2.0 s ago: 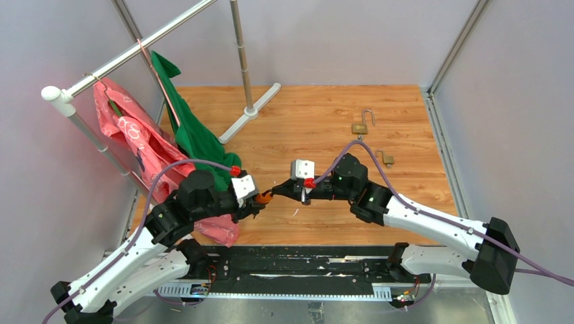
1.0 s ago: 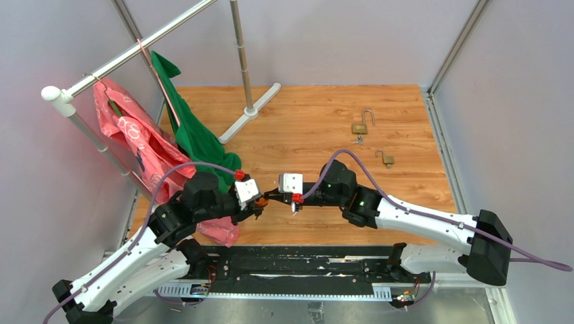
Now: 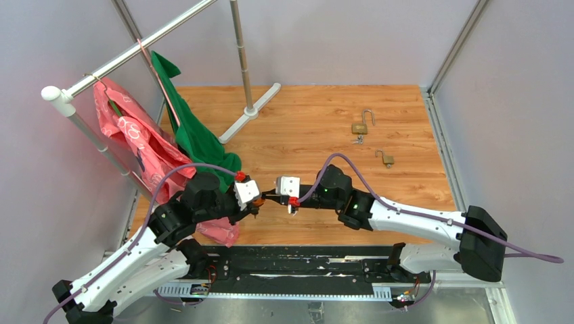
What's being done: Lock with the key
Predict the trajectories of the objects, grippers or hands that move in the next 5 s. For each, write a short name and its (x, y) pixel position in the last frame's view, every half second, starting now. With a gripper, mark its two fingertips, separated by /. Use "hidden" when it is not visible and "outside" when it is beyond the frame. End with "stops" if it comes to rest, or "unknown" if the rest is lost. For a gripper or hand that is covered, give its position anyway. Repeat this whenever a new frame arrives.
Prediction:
black-headed keys: (254, 215) (254, 214) (255, 213) (259, 210) (264, 209) (265, 208) (266, 209) (266, 211) (261, 205) (263, 209) (262, 213)
robot's left gripper: (258, 201)/(260, 206) (254, 207)/(256, 211) (261, 200)/(262, 205) (265, 198)/(267, 203) (266, 197)/(267, 202) (266, 196)/(267, 201) (266, 196)/(268, 201) (267, 194)/(271, 206) (269, 192)/(273, 206) (271, 196)/(272, 204) (271, 198)/(272, 205)
robot's right gripper: (261, 198)/(261, 198) (260, 202)/(260, 202) (263, 196)/(263, 196) (269, 200)/(269, 193) (269, 203)/(271, 174) (268, 206)/(269, 192) (265, 199)/(266, 189) (265, 194)/(265, 194) (265, 190)/(265, 189) (267, 191)/(267, 191) (269, 207)/(268, 177)

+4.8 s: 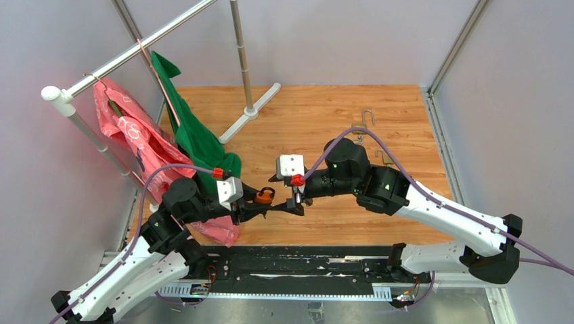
orange padlock: (265, 195) (265, 196) (265, 196) (265, 198) (265, 197) (272, 206) (284, 216) (286, 212) (293, 211) stops
black-headed keys: (264, 213) (259, 212) (259, 212) (259, 213) (259, 211) (265, 213) hidden (283, 218) (288, 218) stops
robot's left gripper: (271, 198)/(273, 205) (270, 198)/(272, 205) (270, 198)/(272, 205) (271, 201)/(273, 208) (272, 197)/(273, 204) (268, 192)/(270, 199) (256, 174)/(256, 174) (261, 185)/(264, 193) (286, 201)/(287, 210) (293, 199)/(294, 207) (294, 206)/(294, 206)
robot's right gripper: (269, 207)/(268, 182) (268, 187)/(269, 174) (269, 190)/(269, 189) (268, 194)/(268, 194) (267, 195)/(267, 195) (264, 192)/(264, 192) (286, 214)/(286, 214) (290, 205)/(290, 205) (293, 205)/(293, 205) stops

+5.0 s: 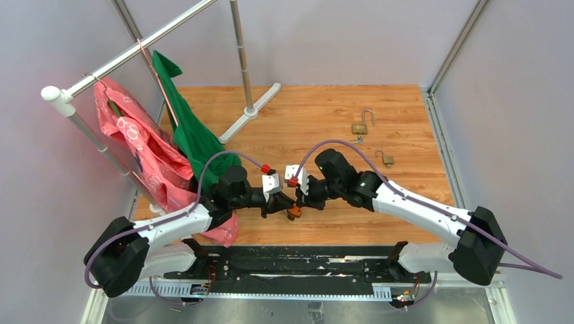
black-headed keys: (291, 217) (287, 220) (289, 222) (285, 221) (275, 222) (266, 226) (265, 226) (264, 225) (263, 224) stops
robot's left gripper: (294, 205)/(294, 205) (289, 204)/(289, 204) (284, 198)/(288, 212) (287, 206)/(288, 223) (290, 210)/(292, 222) (294, 215)/(294, 218) (292, 215)/(293, 217) (292, 215)/(293, 217) (291, 213)/(291, 215) (290, 213)/(290, 215) (286, 210)/(286, 212)

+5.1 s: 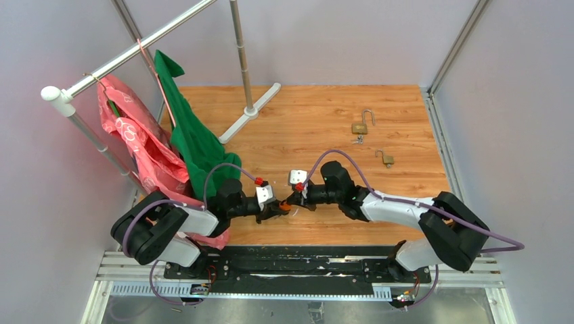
orange padlock: (285, 206) (280, 198) (283, 196) (285, 180) (285, 158) (288, 151) (290, 151) (293, 156) (295, 161) (282, 142) (283, 150)
black-headed keys: (259, 220) (260, 212) (275, 208) (283, 193) (287, 179) (290, 175) (289, 174) (293, 176) (297, 177) (301, 205) (309, 177)
robot's left gripper: (285, 208)/(286, 210) (280, 202)/(281, 203) (283, 204)/(283, 205) (287, 184)/(287, 186) (286, 159)/(287, 161) (291, 157)/(292, 159) (293, 157)/(293, 159) (295, 158)/(295, 160) (296, 164)/(296, 166) (286, 142)/(286, 145) (285, 152)/(285, 154)
robot's right gripper: (287, 203)/(287, 203) (281, 197)/(281, 197) (282, 196)/(282, 196) (286, 183)/(289, 158) (296, 182)/(303, 163) (286, 170)/(289, 157) (286, 164)/(286, 164) (291, 167)/(291, 167) (292, 175)/(292, 175) (299, 202)/(299, 202) (308, 177)/(308, 177)

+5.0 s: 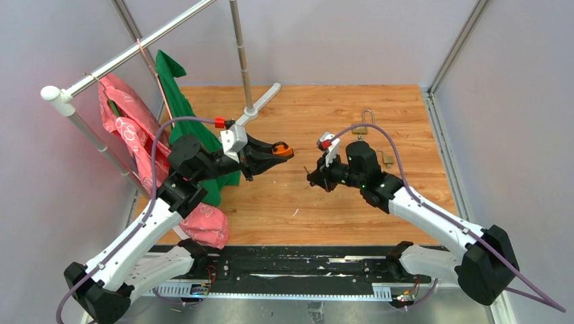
orange padlock: (283, 150) (281, 155) (281, 156) (282, 156) (282, 159) (281, 162) (283, 167) (288, 171) (294, 192) (281, 183) (280, 183)
black-headed keys: (309, 177) (309, 220) (317, 214) (312, 205) stops
pink garment on hanger: (153, 158) (153, 158) (153, 158) (153, 158) (153, 158) (153, 158) (153, 158) (153, 158) (151, 156) (144, 150) (143, 149)
robot's left gripper: (285, 152)/(285, 155) (283, 157)/(284, 159) (283, 158)/(284, 160) (284, 158)/(285, 160) (283, 159)/(284, 161) (285, 166)/(285, 168) (285, 168)/(286, 170) (280, 155)/(288, 182) (249, 171)/(269, 184) (239, 175)/(259, 182) (237, 174)/(258, 180)
robot's right gripper: (308, 177)/(308, 177) (306, 214)/(306, 214) (308, 207)/(309, 207) (302, 196)/(310, 192) (302, 175)/(311, 161) (294, 168)/(297, 150) (278, 163)/(278, 159) (281, 160)/(281, 160) (288, 185)/(288, 185) (275, 174)/(275, 174) (276, 183)/(281, 176)

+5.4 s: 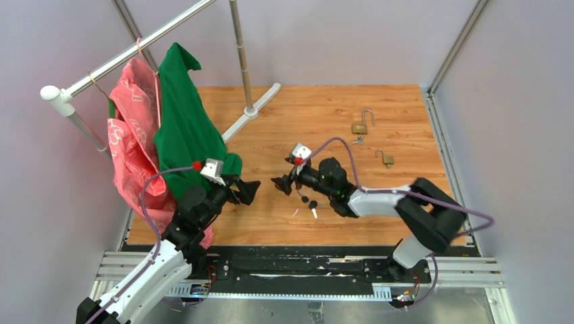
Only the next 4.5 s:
large brass padlock with keys: (361, 127) (361, 127) (361, 127) (360, 128) (357, 134) (347, 154) (340, 170) hidden (334, 187) (335, 187)
robot's left gripper: (237, 174)/(258, 180) (237, 174)/(258, 180) (238, 175)/(258, 180) (238, 176)/(259, 181) (238, 176)/(259, 180) (242, 176)/(259, 180) (256, 179)/(269, 181) (285, 175)/(300, 178) (289, 174)/(305, 176) (283, 177)/(300, 180)
robot's right gripper: (272, 177)/(284, 159) (337, 111)/(360, 105) (356, 129)/(377, 126) (353, 131)/(371, 129) (350, 135)/(362, 135) (339, 156)/(352, 153) (329, 171)/(342, 167) (323, 174)/(336, 170) (323, 184)/(337, 180) (324, 190)/(340, 187)

